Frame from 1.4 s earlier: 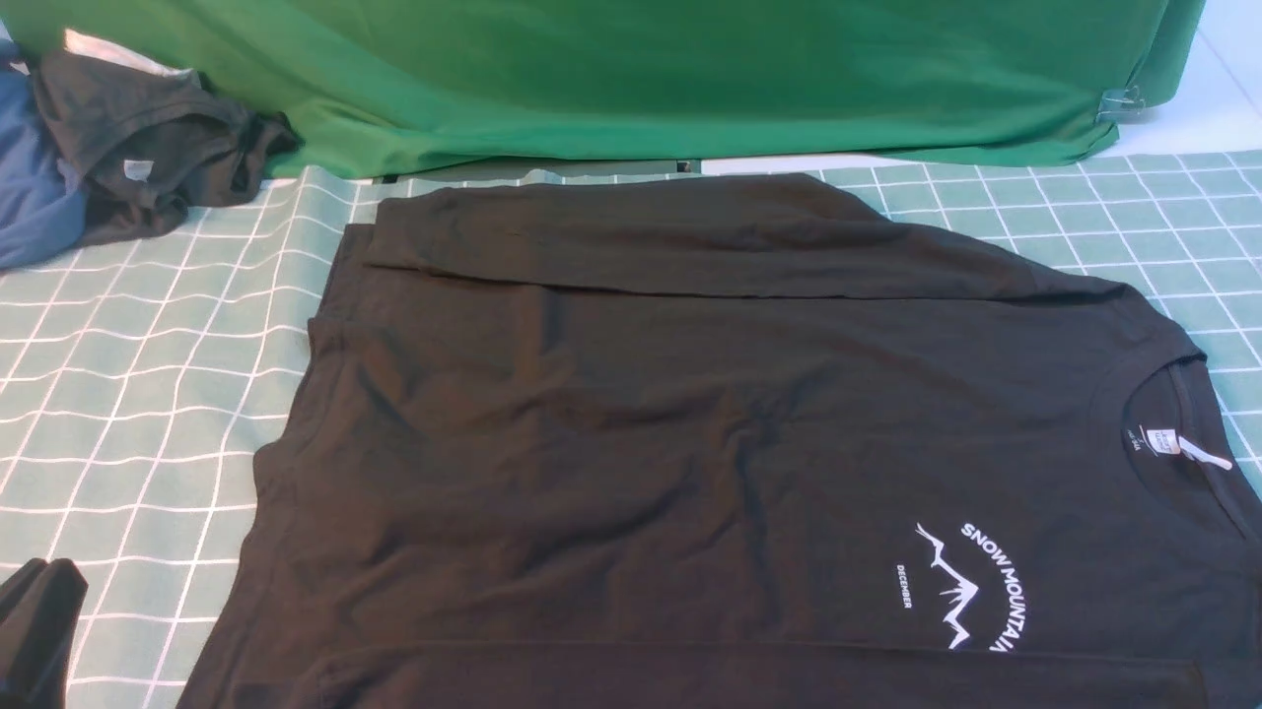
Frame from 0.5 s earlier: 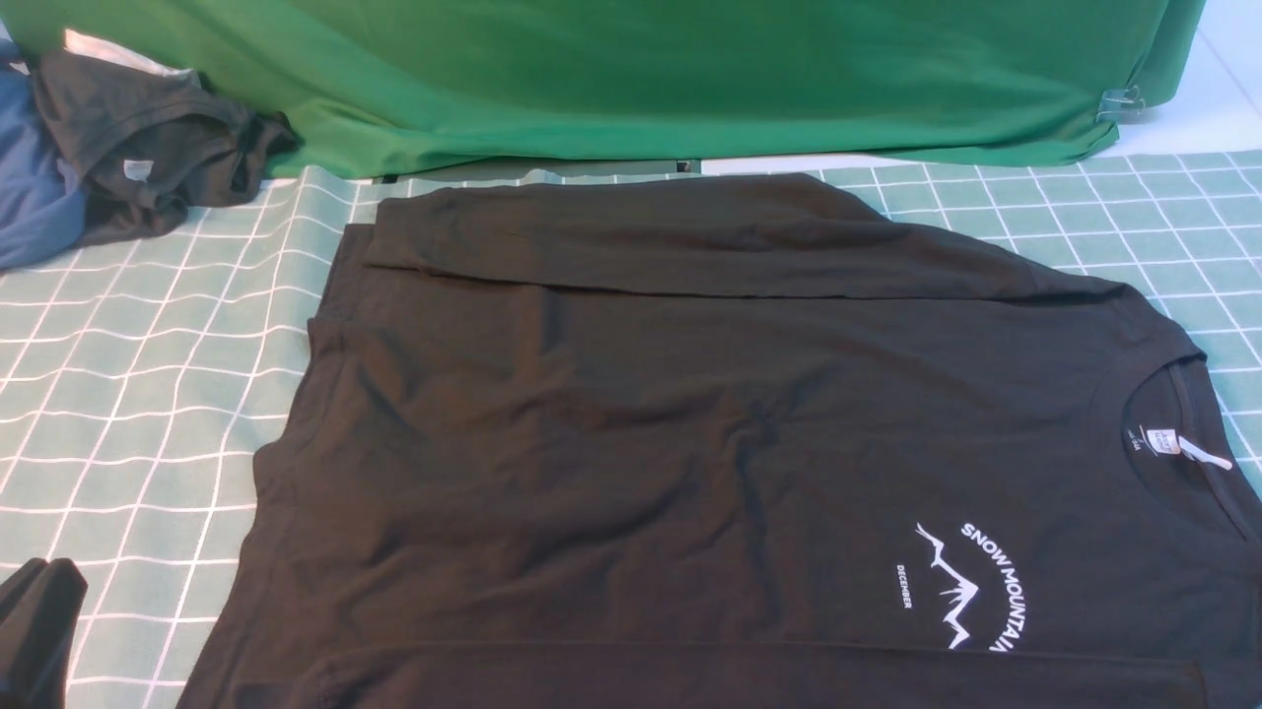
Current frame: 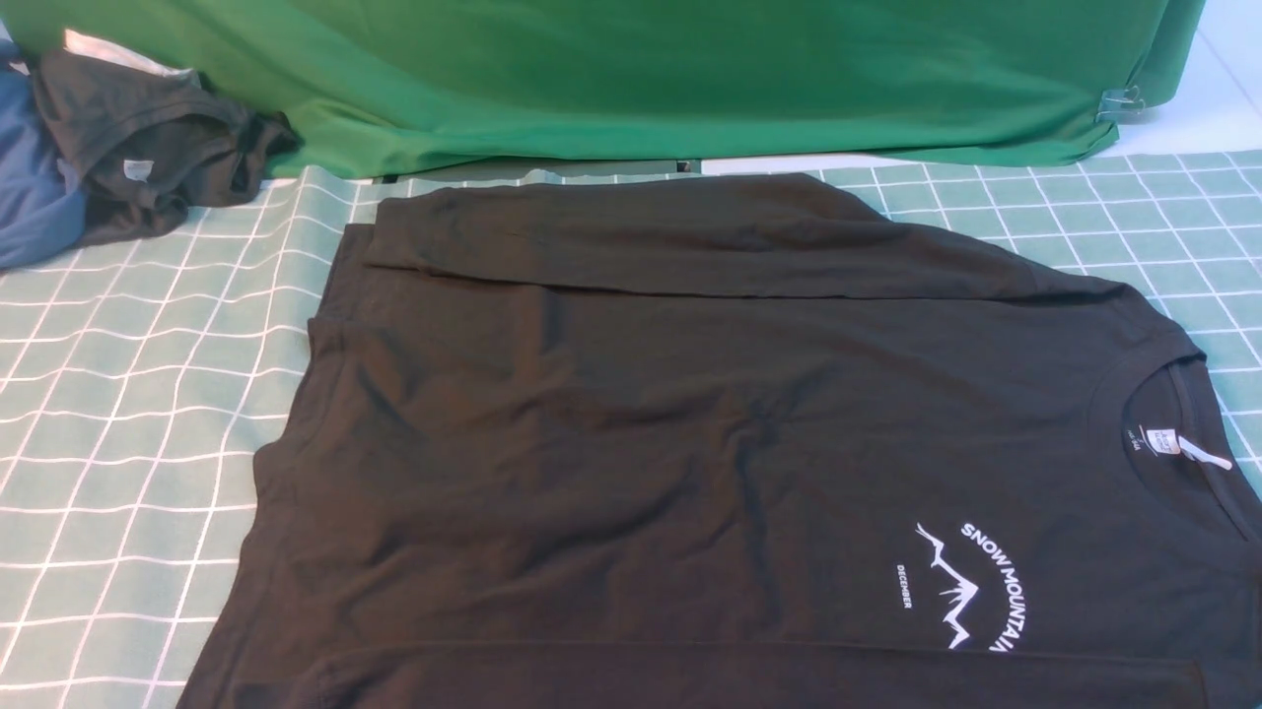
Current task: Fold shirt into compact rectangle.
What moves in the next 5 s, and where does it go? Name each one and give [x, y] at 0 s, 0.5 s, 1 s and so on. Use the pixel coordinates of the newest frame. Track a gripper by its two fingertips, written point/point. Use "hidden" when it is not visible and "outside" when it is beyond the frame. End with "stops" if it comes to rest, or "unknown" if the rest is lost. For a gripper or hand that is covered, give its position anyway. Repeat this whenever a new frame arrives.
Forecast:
robot's left gripper: outside outside [82, 481]/[85, 480] [212, 688]/[212, 688] [235, 694]/[267, 699] [237, 686]/[311, 696] [255, 679]/[255, 679] [251, 455]/[252, 455] [279, 326]/[280, 326] [292, 312]/[293, 312] [266, 294]/[323, 309]

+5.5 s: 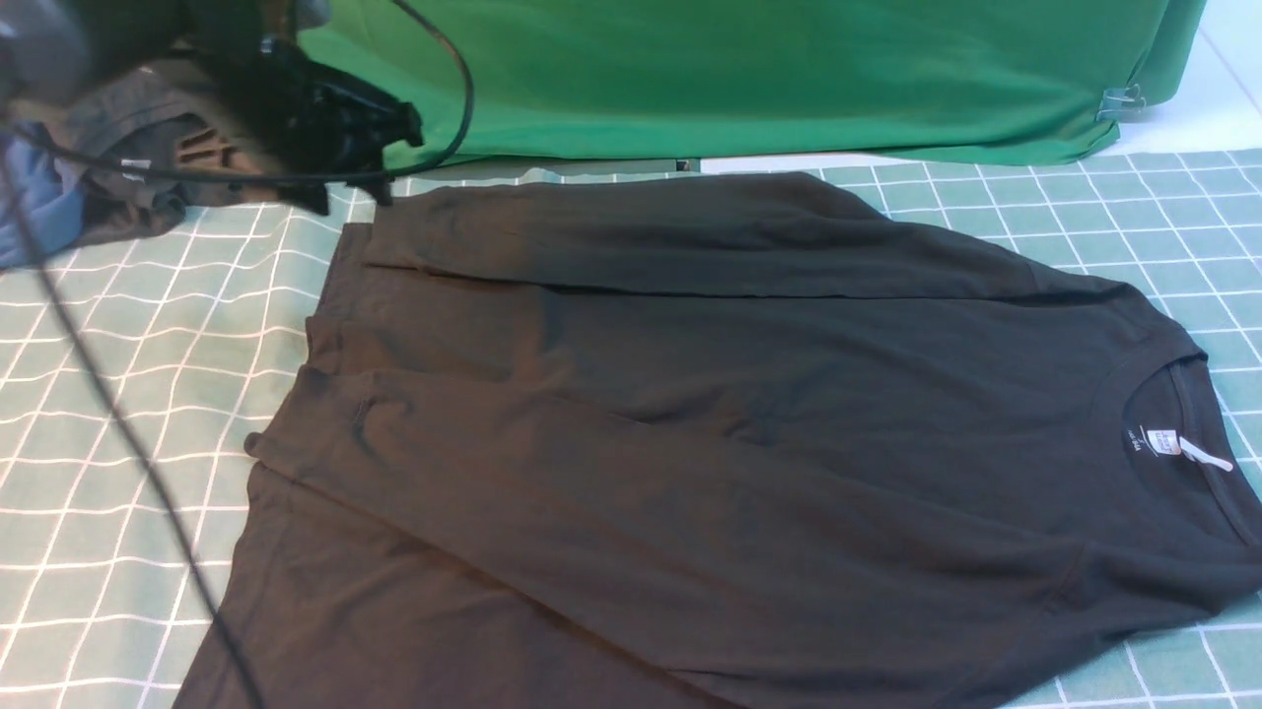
robot's left gripper: [334, 199]/[383, 193] [360, 240]/[408, 238] [378, 247]/[406, 246] [379, 218]/[381, 218] [352, 144]/[355, 144] [335, 189]/[339, 189] [292, 375]/[295, 375] [316, 499]/[325, 498] [192, 592]/[299, 584] outside outside

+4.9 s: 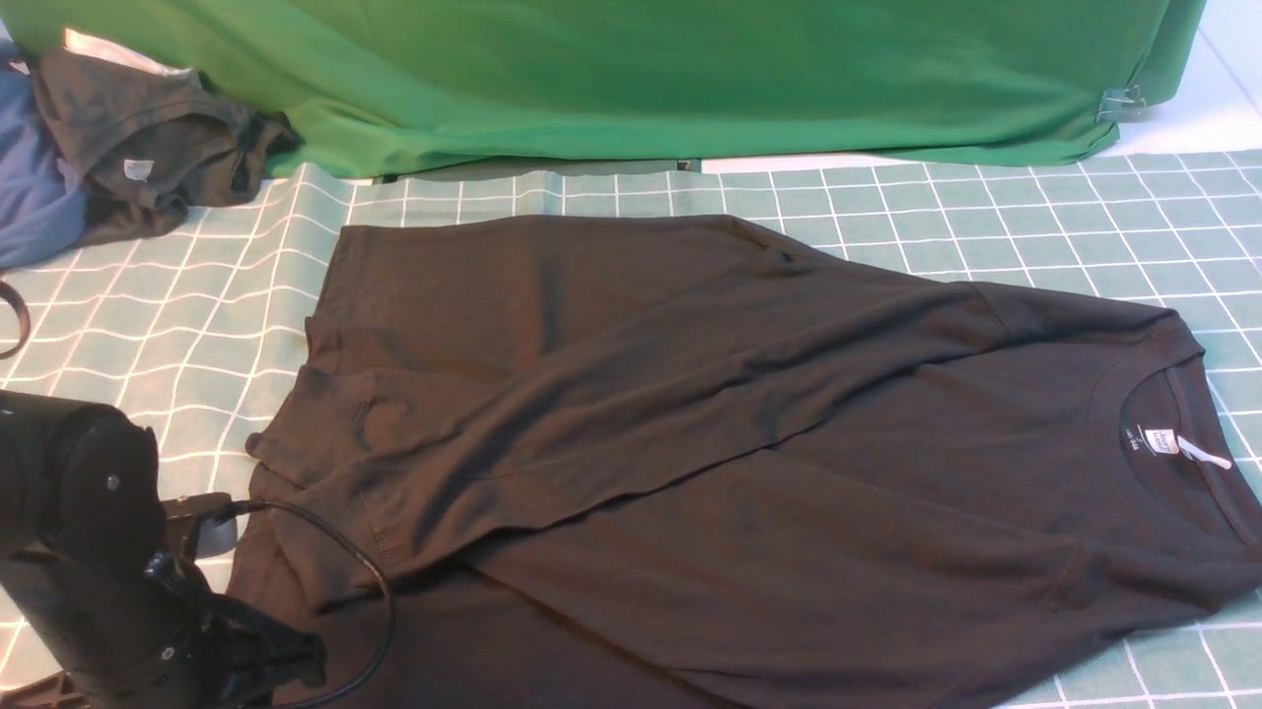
black long-sleeve shirt: [698, 481] [694, 483] [691, 488] [688, 492] [688, 492] [690, 502] [703, 510] [706, 473] [722, 445] [710, 404] [715, 401]
robot's left gripper: outside outside outside outside outside outside outside [188, 481]/[191, 480] [282, 320]/[284, 319] [298, 229]/[300, 228] [318, 226]/[321, 226]
robot's right gripper: outside outside [1142, 621]/[1148, 614] outside outside outside outside [954, 500]/[958, 492] [929, 328]/[933, 322] [855, 283]/[858, 278] [813, 275]/[817, 270]

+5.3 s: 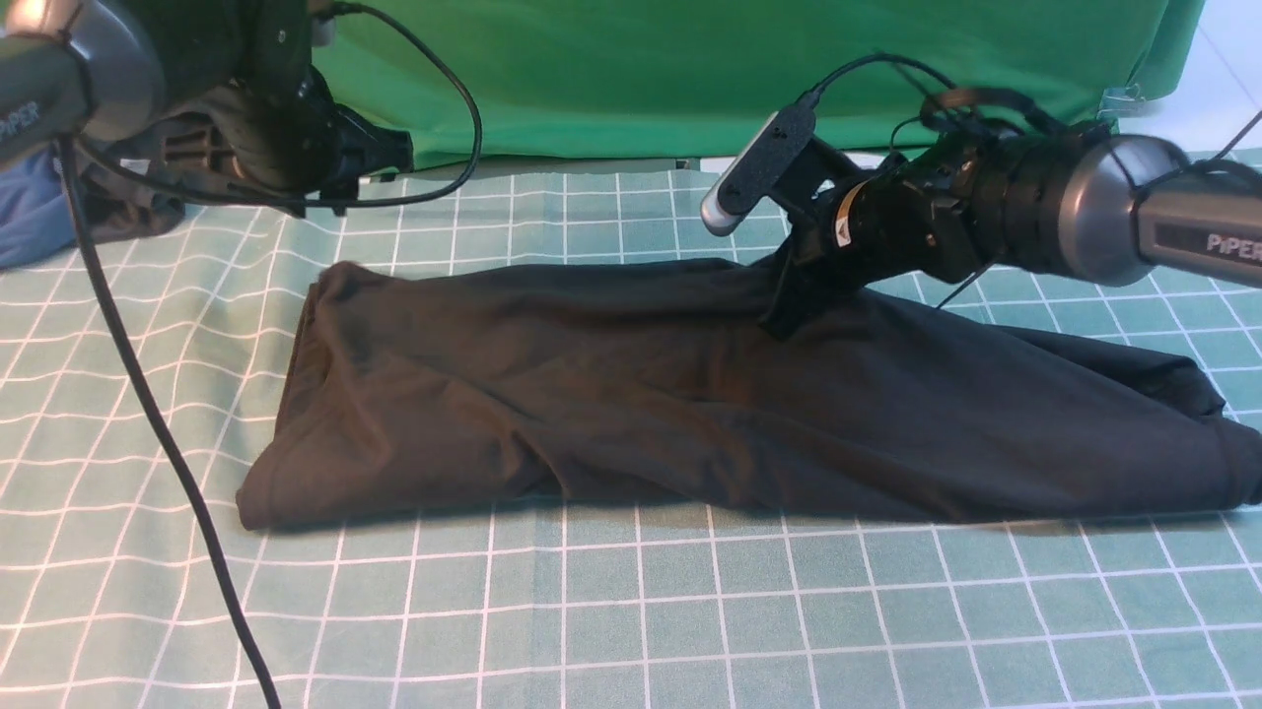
robot's left gripper: [307, 203]/[337, 203] [256, 298]/[306, 304] [312, 388]/[322, 389] [292, 403]/[362, 410] [318, 432]/[347, 435] [285, 400]/[286, 400] [247, 398]/[255, 399] [149, 338]/[235, 358] [431, 447]/[431, 447] [459, 475]/[459, 475] [438, 471]/[439, 472]
robot's right gripper: [789, 275]/[801, 259] [813, 236]/[845, 203] [883, 203]/[893, 194] [879, 199]/[889, 191] [876, 196]/[886, 188] [876, 196]/[886, 187] [948, 210]/[961, 201] [1072, 308]/[1116, 298] [1023, 377]/[1084, 360] [1044, 378]/[1064, 371] [1065, 328]/[1068, 327]

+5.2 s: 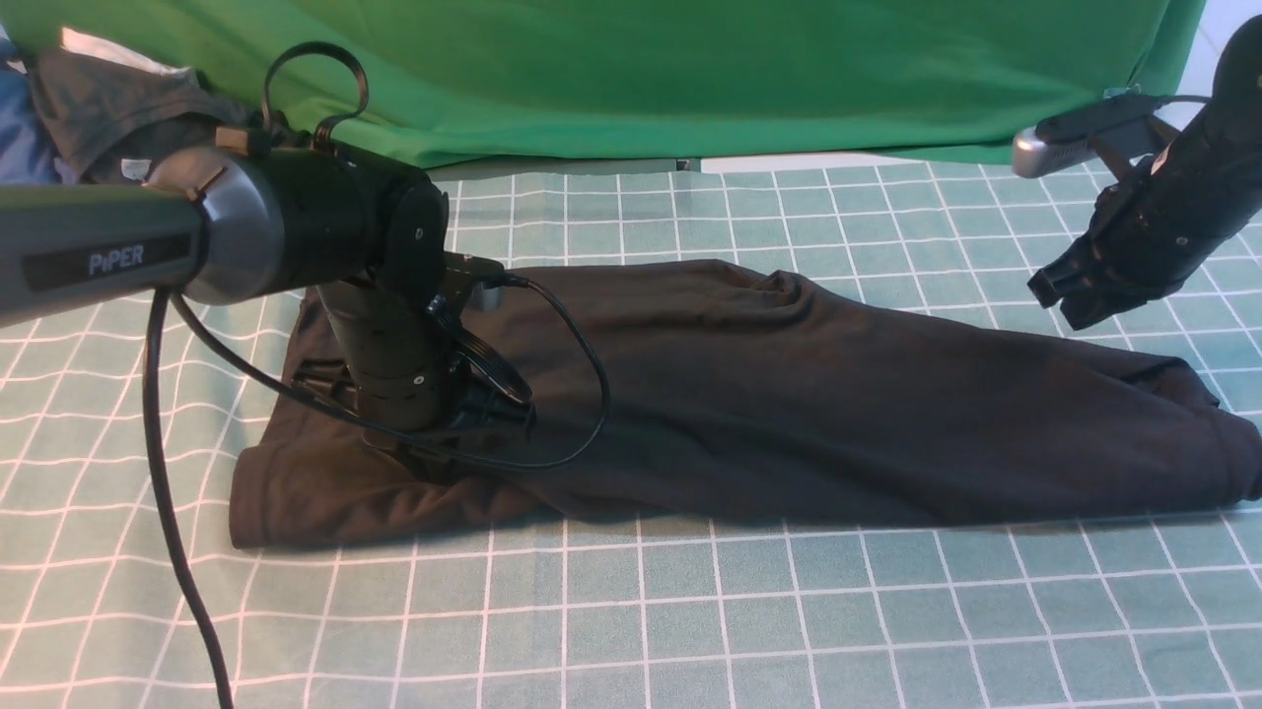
robot's left gripper: [438, 472]/[438, 473] [437, 473]/[438, 473] [437, 473]/[438, 473] [434, 472]/[435, 473] [424, 422]/[425, 423] [410, 414]/[411, 415] [410, 422]/[411, 422] [410, 423]/[411, 423] [342, 370]/[343, 370] [268, 284]/[277, 283] [305, 277]/[365, 277]
robot's right gripper: [1074, 318]/[1077, 317] [1032, 388]/[1065, 374] [1055, 343]/[1058, 342] [1079, 295]/[1084, 293] [1087, 293]/[1132, 276] [1057, 366]/[1099, 348] [1080, 353]/[1083, 352] [1097, 314]/[1103, 312] [1125, 271]/[1165, 255] [1146, 204]/[1149, 203] [1116, 292]/[1118, 291]

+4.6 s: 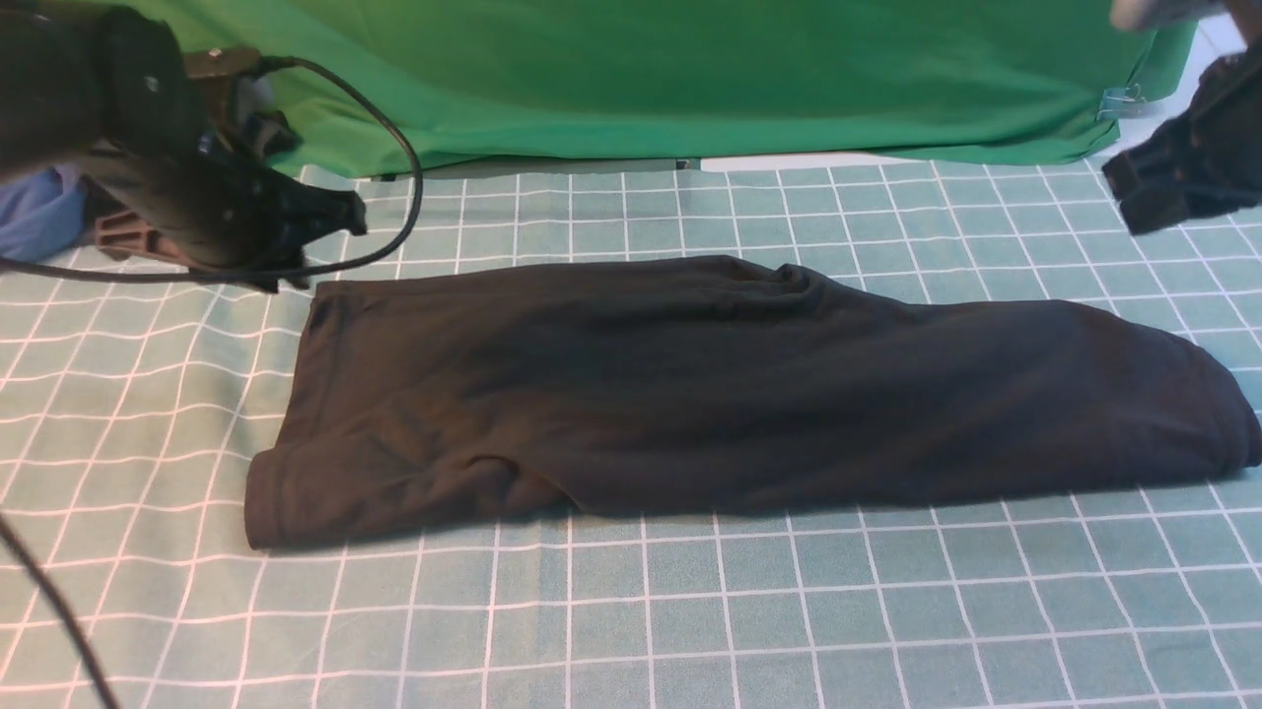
black long-sleeve shirt: [720, 396] [720, 396] [720, 396] [716, 394] [708, 389] [706, 388] [706, 388] [706, 388] [698, 396] stops
robot's left gripper: [281, 277]/[301, 276] [309, 287]/[369, 288] [342, 307]/[347, 307] [302, 250]/[305, 250] [285, 245]/[304, 247] [235, 250]/[250, 249] [234, 493]/[250, 491] [232, 507]/[322, 493] [264, 507]/[271, 506] [221, 475]/[229, 475] [220, 475]/[228, 475]
robot's right gripper: [1134, 221]/[1136, 221] [1112, 293]/[1115, 292] [1101, 286]/[1103, 285] [1100, 283]/[1103, 282] [1100, 283]/[1103, 282] [1103, 308]/[1105, 308] [1103, 302]/[1105, 301] [1105, 313]/[1107, 312] [1133, 309]/[1135, 309] outside [1160, 434]/[1234, 436]

